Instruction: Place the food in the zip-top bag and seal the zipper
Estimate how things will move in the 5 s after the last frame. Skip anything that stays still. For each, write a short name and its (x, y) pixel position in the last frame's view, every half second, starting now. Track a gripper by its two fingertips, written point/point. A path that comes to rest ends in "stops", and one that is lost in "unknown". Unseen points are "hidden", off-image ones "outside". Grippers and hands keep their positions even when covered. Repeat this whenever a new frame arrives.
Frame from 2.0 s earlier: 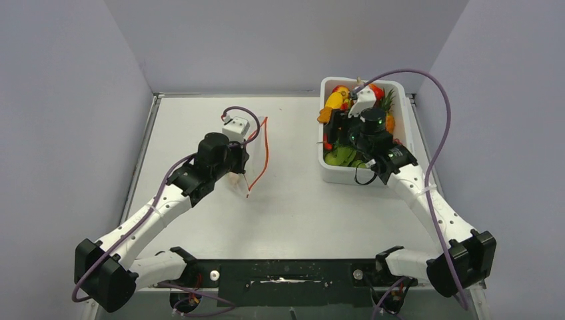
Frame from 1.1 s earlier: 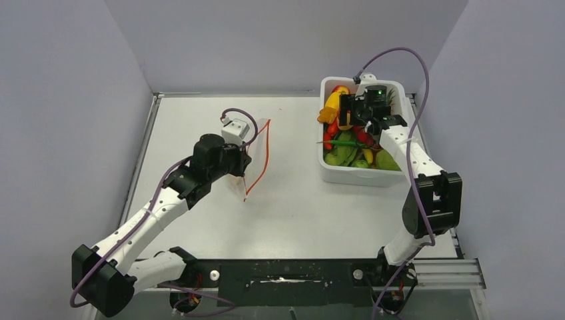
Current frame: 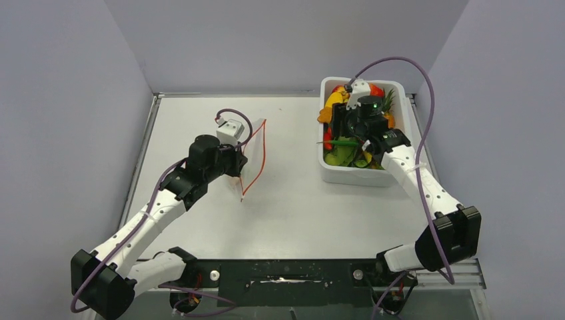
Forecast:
clear zip-top bag with red zipper: (245, 160) (245, 160) (244, 159) (244, 158) (245, 157) (244, 156) (242, 155) (240, 155) (241, 154) (242, 153) (246, 145)
round yellow-orange fruit: hidden (299, 148) (280, 148) (263, 148) (258, 147) (253, 149) (250, 154) (248, 156) (249, 156) (250, 155) (250, 148)
small off-white garlic bulb: (235, 181) (235, 181) (235, 181) (236, 181) (239, 181) (240, 181) (237, 180) (236, 179) (236, 179) (238, 177) (244, 170)
robot's left gripper: (246, 158)/(246, 158) (246, 159)/(246, 159) (247, 159)/(247, 159) (245, 158)/(245, 158) (243, 156)/(243, 156) (242, 155)/(242, 155) (238, 152)/(238, 152) (236, 150)/(236, 150) (238, 149)/(238, 149) (239, 149)/(239, 149) (234, 145)/(234, 145)
robot's right gripper: (332, 124)/(346, 122) (304, 144)/(317, 139) (272, 148)/(281, 143) (253, 150)/(262, 146) (249, 145)/(258, 142) (246, 139)/(257, 139) (244, 136)/(261, 137) (256, 144)/(269, 143) (260, 139)/(266, 138) (257, 144)/(260, 144) (263, 139)/(263, 139)

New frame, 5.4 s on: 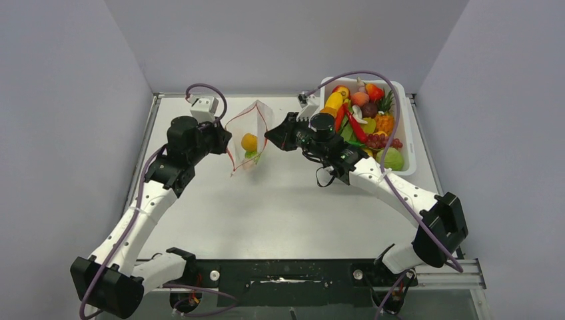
clear zip-top bag with red zipper: (249, 139) (246, 136) (249, 148) (252, 155) (253, 156) (255, 157) (254, 158) (250, 158) (246, 159) stops
round yellow-orange fruit: (250, 142) (241, 138) (243, 150) (244, 157) (244, 158) hidden hidden hidden (234, 164) (233, 166) hidden
small light green fruit: (251, 155) (238, 151) (238, 162) (238, 168) (237, 170) (237, 172) (235, 173) (229, 176) (224, 180) stops
small off-white garlic bulb: (249, 164) hidden (239, 175) stops
robot's left gripper: (230, 133)/(230, 133) (239, 140)/(239, 141) (239, 148)/(239, 148) (241, 149)/(241, 149) (246, 149)/(248, 150) (249, 150)/(254, 152) (252, 153)/(252, 153) (234, 141)/(234, 141) (237, 152)/(237, 152) (239, 155)/(239, 155) (243, 158)/(243, 158)
robot's right gripper: (268, 134)/(268, 134) (273, 148)/(273, 148) (273, 150)/(273, 150) (278, 153)/(278, 153) (278, 153)/(278, 153) (278, 152)/(278, 152) (281, 153)/(281, 153) (282, 154)/(282, 154) (280, 162)/(282, 162) (297, 151)/(308, 150) (340, 137)/(351, 136)

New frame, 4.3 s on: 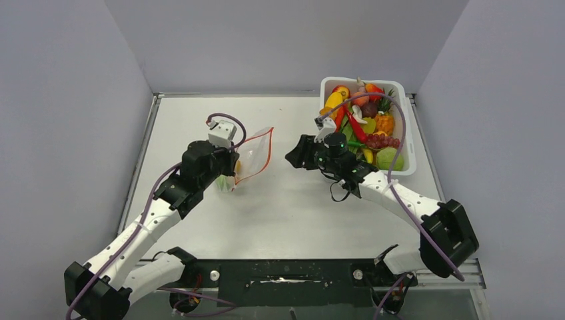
round yellow-orange fruit: (233, 166) hidden hidden hidden hidden hidden hidden (235, 165) (237, 164) (245, 165) (248, 165)
green chili pepper: (341, 143) (341, 143) (341, 143) (341, 143) (341, 143) (339, 140) hidden (316, 133) (302, 143) (274, 159) (264, 156)
small light green fruit: (223, 182) (222, 182) (223, 182) (224, 183) (224, 183) (224, 183) (224, 183) (224, 182) (226, 181) (236, 178) (240, 178)
small off-white garlic bulb: (236, 177) (237, 175) (238, 175) (240, 174) (241, 173) (241, 173) (241, 173) (241, 173) (243, 173) (249, 174) (251, 175)
robot's right gripper: (289, 156)/(298, 156) (324, 142)/(338, 141) (343, 138)/(355, 133) (338, 146)/(345, 137) (338, 146)/(342, 137) (338, 141)/(339, 138) (330, 136)/(331, 134) (318, 130)/(320, 127) (291, 142)/(292, 139) (267, 164)/(267, 161) (254, 166)/(254, 163)

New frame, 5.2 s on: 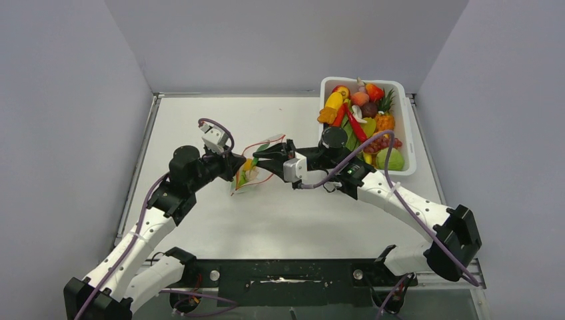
green chili pepper: (260, 154) (268, 158) (262, 163) (259, 168) (256, 169) stops
long red chili pepper: (355, 126) (355, 126) (355, 126) (355, 126) (355, 126) (355, 126) (355, 126) (355, 126) (353, 124) (349, 119) (335, 113)
robot's right gripper: (254, 160)/(254, 156) (263, 162)/(262, 159) (261, 166)/(260, 161) (265, 167)/(264, 154) (295, 131)/(305, 122) (343, 125)/(353, 124) (359, 126)/(370, 124) (355, 136)/(366, 131) (357, 138)/(363, 136) (350, 138)/(355, 136) (335, 136)/(342, 134)

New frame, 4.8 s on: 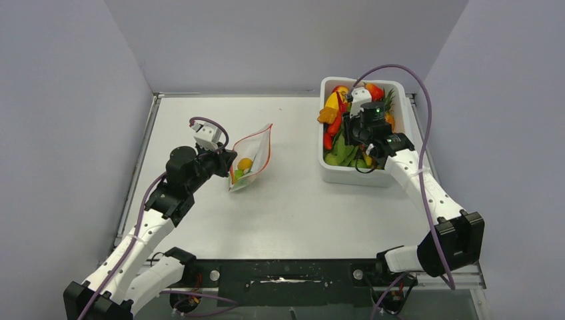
clear zip-top bag with red zipper: (250, 160) (250, 160) (245, 156) (240, 152) (241, 155) (247, 162) (247, 162) (246, 163) stops
green chili pepper: (253, 169) (253, 169) (246, 168) (241, 160) (241, 161) (245, 168) (245, 171) stops
long red chili pepper: (343, 111) (319, 116) (285, 132) (269, 143) (259, 158) (251, 165) (250, 162) (249, 162) (251, 167) stops
small light green fruit: (238, 175) (238, 175) (235, 174) (228, 172) (227, 173) (233, 176) (233, 181) (231, 186) stops
small off-white garlic bulb: (247, 172) (247, 172) (246, 173) (239, 170) (238, 172) (243, 177) (242, 180) stops
robot's left gripper: (236, 152)/(236, 152) (235, 152)/(235, 152) (231, 149)/(231, 149) (223, 139)/(223, 139) (229, 150)/(229, 150) (234, 153)/(234, 153) (239, 156)/(239, 156) (241, 157)/(241, 157) (237, 155)/(237, 155) stops
robot's right gripper: (346, 133)/(351, 132) (324, 136)/(329, 134) (286, 154)/(291, 152) (277, 165)/(282, 164) (263, 175)/(268, 176) (255, 179)/(259, 180) (256, 160)/(260, 163) (249, 151)/(258, 159) (254, 150)/(263, 154) (304, 131)/(315, 132) (329, 124)/(344, 127)

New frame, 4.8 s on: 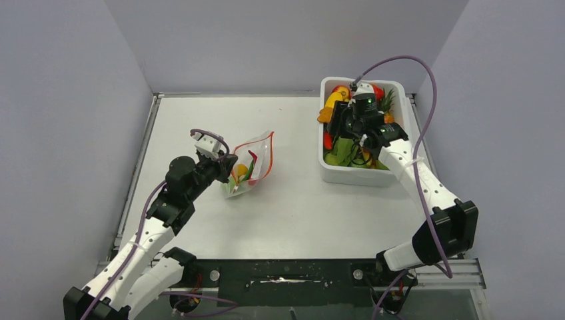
lumpy orange food piece: (327, 115) (326, 115) (326, 116) (326, 117) (327, 117) (327, 117) (328, 117) (333, 122) (330, 131) (302, 143) (271, 151)
robot's right gripper: (330, 127)/(343, 128) (326, 117)/(344, 122) (323, 109)/(341, 115) (323, 109)/(341, 115) (322, 112)/(339, 118) (323, 112)/(337, 116) (324, 112)/(337, 116) (329, 119)/(342, 122) (334, 127)/(348, 129) (296, 142)/(308, 141) (262, 153)/(273, 151)

